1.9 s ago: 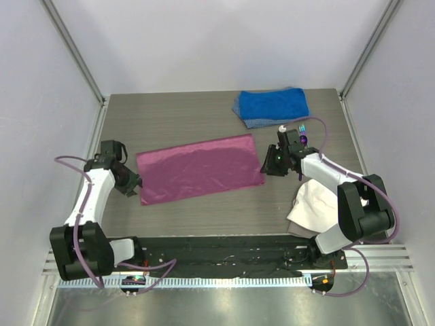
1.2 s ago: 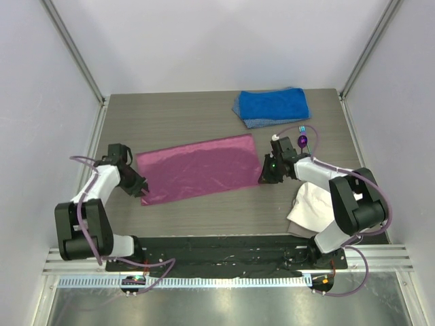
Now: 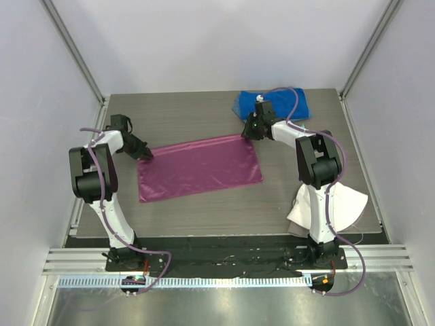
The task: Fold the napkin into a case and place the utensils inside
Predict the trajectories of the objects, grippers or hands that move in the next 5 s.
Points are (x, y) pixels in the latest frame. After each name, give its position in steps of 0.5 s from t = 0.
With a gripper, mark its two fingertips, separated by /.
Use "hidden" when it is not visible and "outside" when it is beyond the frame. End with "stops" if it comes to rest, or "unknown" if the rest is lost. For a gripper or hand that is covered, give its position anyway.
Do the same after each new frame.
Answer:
robot's left gripper: (151, 156)/(152, 155) (143, 155)/(144, 154) (140, 155)/(141, 153) (148, 140)/(150, 137) (180, 142)/(181, 140) (191, 139)/(195, 136) (243, 164)/(253, 165) (257, 172)/(267, 174) (256, 176)/(264, 178) (258, 177)/(259, 177) (252, 183)/(252, 183)
robot's right gripper: (242, 136)/(246, 137) (240, 133)/(245, 134) (239, 129)/(244, 130) (231, 128)/(239, 129) (203, 131)/(207, 132) (228, 135)/(239, 136) (286, 150)/(303, 159) (295, 150)/(312, 161) (292, 152)/(308, 163) (286, 155)/(301, 165) (269, 154)/(282, 164)

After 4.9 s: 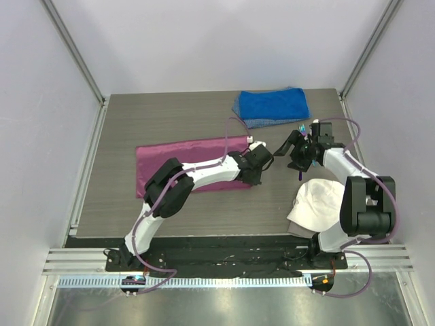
magenta napkin: (194, 166) (193, 167) (194, 167) (195, 168) (200, 168) (209, 167) (217, 165) (215, 163) (208, 174) (205, 177) (202, 179)
robot's left gripper: (254, 182)/(254, 182) (251, 180)/(252, 180) (251, 180)/(251, 180) (251, 180)/(252, 180) (242, 176)/(250, 176) (212, 156)/(216, 154) (214, 161)/(215, 160) (218, 160)/(219, 160) (226, 172)/(227, 172) (198, 174)/(199, 174) (189, 190)/(190, 190)
robot's right gripper: (275, 155)/(288, 165) (254, 159)/(264, 167) (252, 161)/(258, 166) (253, 163)/(253, 163) (258, 163)/(258, 163) (268, 159)/(268, 159) (273, 152)/(273, 152) (257, 141)/(257, 141) (222, 141)/(222, 141) (220, 147)/(220, 147) (198, 163)/(198, 163)

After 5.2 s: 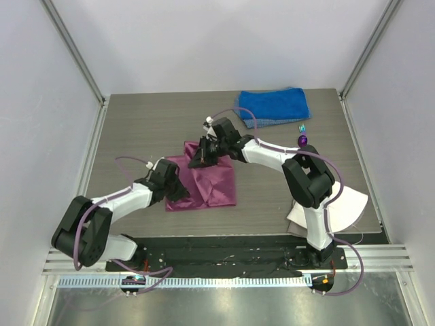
robot's left gripper: (188, 193)/(189, 193) (178, 191)/(180, 190) (178, 198)/(178, 197) (171, 196)/(172, 195) (172, 201)/(173, 201) (172, 202)/(172, 202) (172, 202)/(172, 202) (172, 202)/(173, 202) (172, 202)/(173, 202) (167, 203)/(172, 199) (170, 190)/(175, 186)
robot's right gripper: (190, 166)/(190, 166) (183, 170)/(183, 170) (178, 172)/(178, 172) (177, 174)/(177, 174) (176, 174)/(176, 174) (173, 176)/(173, 176) (172, 178)/(172, 178) (171, 181)/(171, 181) (169, 183)/(169, 183) (168, 176)/(175, 179) (191, 190)/(203, 193)

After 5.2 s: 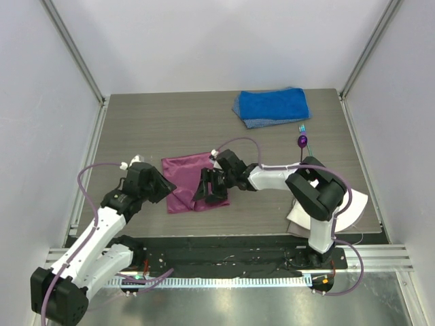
magenta napkin: (196, 183) (195, 182) (194, 181) (194, 181) (194, 181) (194, 179) (194, 177) (203, 167) (204, 166) (202, 166) (205, 168)
robot's left gripper: (170, 190)/(175, 186) (168, 191)/(173, 187) (167, 189)/(172, 184) (161, 187)/(166, 182) (172, 192)/(175, 190) (171, 203)/(173, 202) (166, 202)/(171, 199) (161, 180)/(170, 174) (162, 174)/(171, 168) (160, 178)/(166, 175) (166, 178)/(167, 178)
robot's right gripper: (195, 199)/(206, 201) (191, 197)/(200, 200) (188, 196)/(192, 198) (164, 198)/(170, 199) (189, 199)/(194, 199) (208, 205)/(210, 205) (215, 200)/(217, 200) (234, 164)/(239, 164) (218, 175)/(224, 176) (203, 191)/(206, 191) (211, 195)/(213, 195)

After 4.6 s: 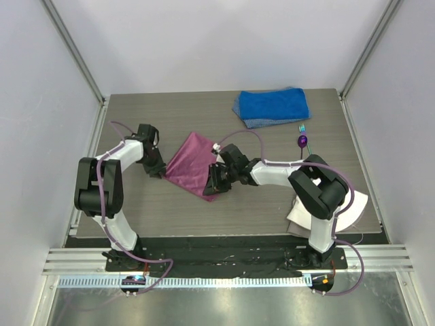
magenta napkin: (202, 166) (207, 169) (224, 175) stops
robot's left gripper: (161, 177)/(165, 175) (176, 186)/(177, 186) (192, 207)/(198, 202) (190, 205)/(198, 200) (191, 201)/(194, 199) (195, 199)/(195, 199) (186, 201)/(195, 196) (192, 190)/(198, 186) (195, 188)/(197, 186) (191, 199)/(197, 195) (193, 200)/(199, 196)
robot's right gripper: (204, 193)/(207, 194) (221, 194)/(224, 194) (237, 186)/(243, 186) (219, 185)/(224, 185) (202, 172)/(203, 173) (190, 168)/(191, 169) (192, 155)/(195, 156) (196, 153)/(198, 153) (194, 155)/(195, 156) (222, 157)/(232, 158) (255, 187)/(262, 188)

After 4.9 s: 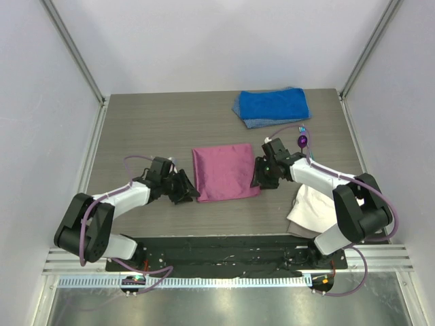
robot's right gripper: (252, 186)/(261, 187) (257, 188)/(262, 189) (256, 191)/(260, 192) (255, 191)/(260, 192) (256, 191)/(261, 192) (258, 194)/(261, 195) (259, 194)/(259, 194) (250, 185)/(250, 185) (221, 164)/(221, 164) (204, 155)/(204, 155) (200, 154)/(200, 154)

